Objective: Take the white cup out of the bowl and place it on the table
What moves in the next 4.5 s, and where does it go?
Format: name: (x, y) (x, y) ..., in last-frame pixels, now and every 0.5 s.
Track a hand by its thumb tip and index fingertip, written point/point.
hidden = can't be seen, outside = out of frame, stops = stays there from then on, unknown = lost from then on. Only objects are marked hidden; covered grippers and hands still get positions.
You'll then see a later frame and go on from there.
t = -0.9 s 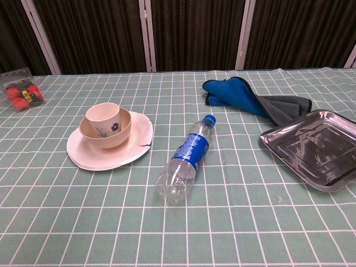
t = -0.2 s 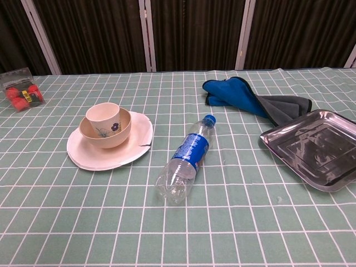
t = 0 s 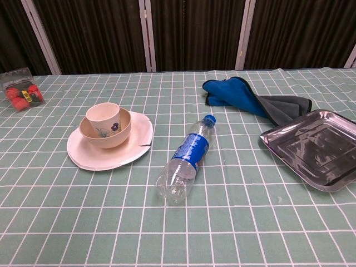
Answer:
white floral paper cup: (105, 123) (105, 123) (105, 123) (105, 123) (104, 112) (63, 94) (25, 103) (43, 117) (40, 130) (40, 129)
five-fingered robot hand: outside (23, 111)/(32, 83) (65, 115)/(70, 97) (90, 125)/(93, 111) (90, 111)/(92, 103) (46, 92)/(48, 85) (7, 102)/(9, 96) (28, 117)/(30, 111) (26, 140)/(36, 114) outside

